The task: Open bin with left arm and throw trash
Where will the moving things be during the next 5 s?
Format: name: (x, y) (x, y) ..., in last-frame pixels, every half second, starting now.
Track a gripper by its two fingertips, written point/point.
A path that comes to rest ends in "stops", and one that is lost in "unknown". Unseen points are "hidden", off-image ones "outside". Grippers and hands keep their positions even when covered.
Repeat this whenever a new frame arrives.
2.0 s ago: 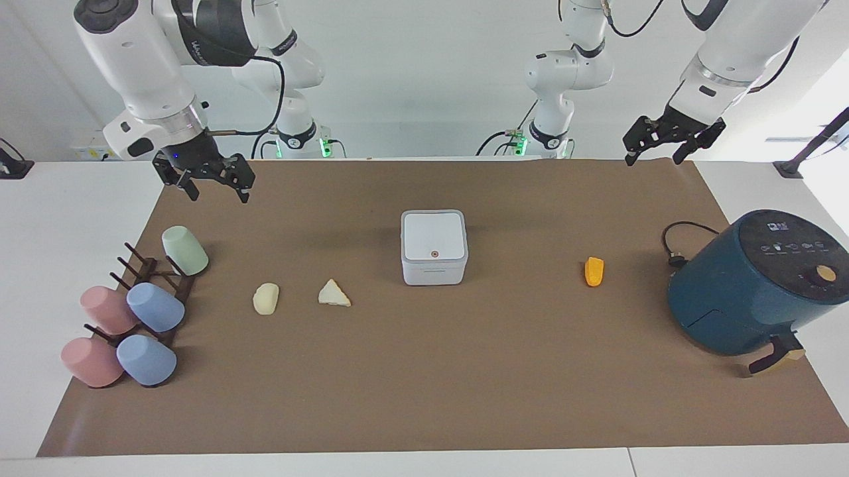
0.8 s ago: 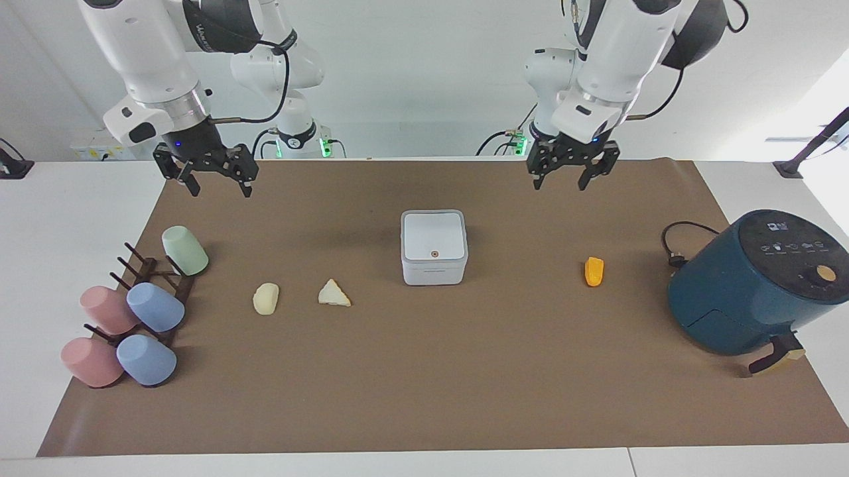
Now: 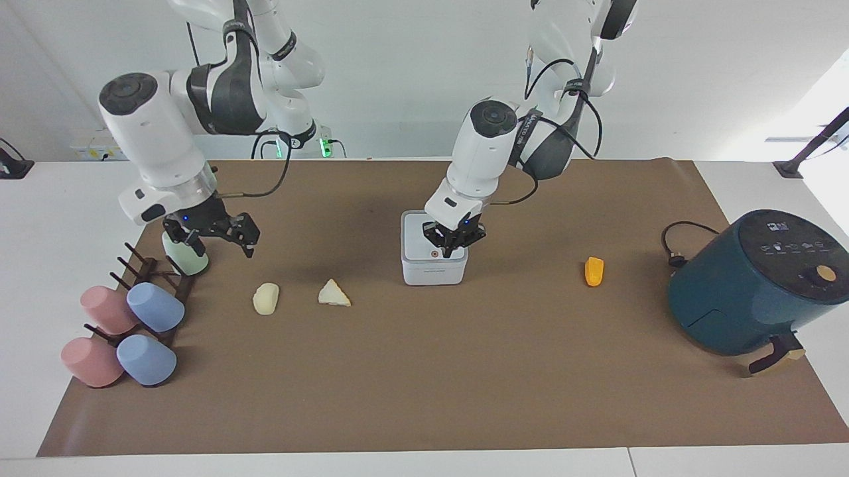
rounded cream food scrap: (265, 298) (265, 298) (265, 298) (270, 299) (286, 281) (376, 255) (423, 245) (442, 251) (434, 245) stops
orange food scrap: (594, 272) (594, 272) (594, 272) (594, 272) (594, 272) (594, 272) (594, 272) (594, 272) (593, 273) (592, 271) (488, 256)
robot's left gripper: (445, 257)/(446, 257) (434, 256)/(434, 256) (433, 256)/(434, 256) (436, 252)/(436, 252) (542, 227)/(549, 228) (576, 251)/(614, 262) (575, 265)/(611, 276) (577, 268)/(611, 278) (583, 273)/(600, 279) (584, 270)/(599, 273) (468, 255)/(483, 257)
robot's right gripper: (204, 255)/(249, 256) (224, 287)/(264, 286) (240, 300)/(278, 298) (261, 302)/(279, 301) (277, 284)/(281, 284) (374, 255)/(378, 255) (424, 247)/(428, 247) (420, 234)/(446, 240) (392, 233)/(428, 239) (307, 273)/(347, 272) (303, 296)/(341, 290)

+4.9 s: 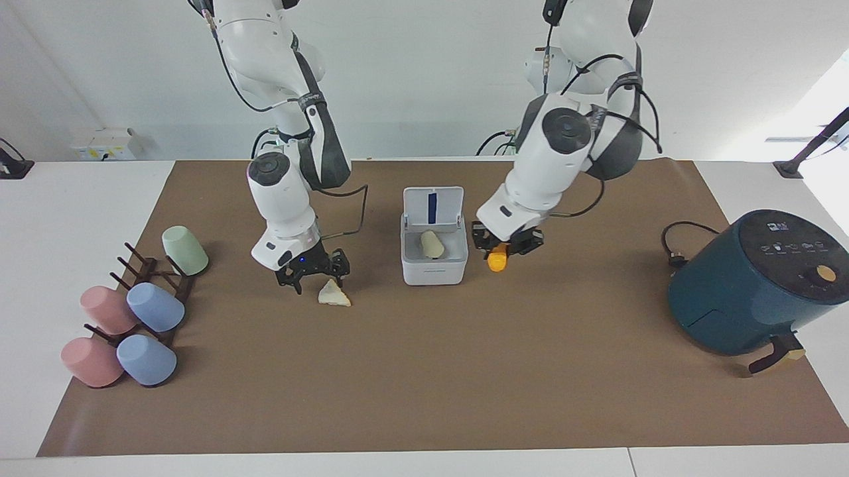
triangular cream food scrap: (333, 294) (333, 294) (334, 294) (336, 294) (358, 276) (425, 251) (438, 248) (436, 251) (427, 254) stops
orange food scrap: (497, 258) (439, 245) (437, 256) (438, 264) hidden hidden hidden hidden hidden hidden hidden
robot's left gripper: (486, 258)/(502, 260) (431, 247)/(445, 250) (427, 244)/(448, 249) (454, 240)/(494, 246) (580, 250)/(622, 253) (615, 212)/(660, 214) (621, 180)/(666, 181) (618, 182)/(664, 184) (617, 183)/(662, 184) (625, 185)/(669, 183) (624, 185)/(668, 183)
robot's right gripper: (302, 292)/(339, 286) (310, 302)/(346, 294) (318, 301)/(352, 293) (327, 301)/(341, 298) (353, 274)/(360, 274) (429, 252)/(436, 252) (438, 245)/(449, 246) (414, 230)/(451, 237) (344, 241)/(385, 244) (271, 245)/(314, 246) (223, 225)/(266, 229)

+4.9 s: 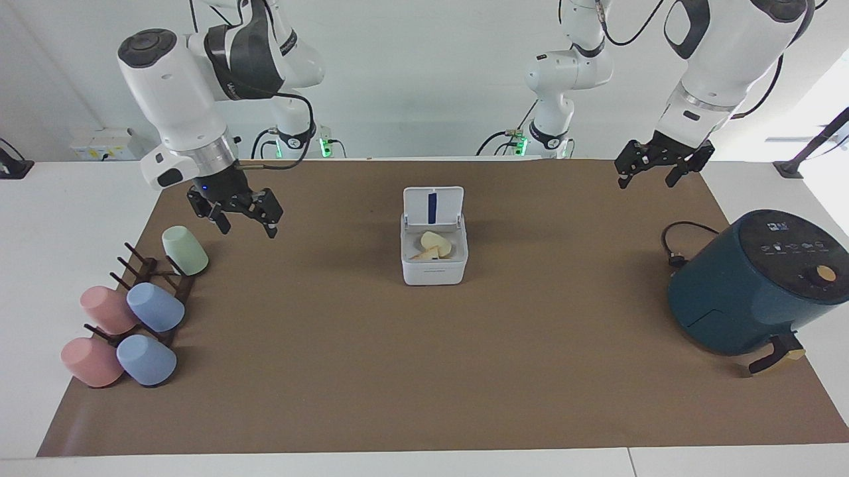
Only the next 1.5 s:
robot's right gripper: (228, 230)/(271, 234) (203, 212)/(250, 216) (205, 212)/(251, 216) (206, 196)/(252, 201)

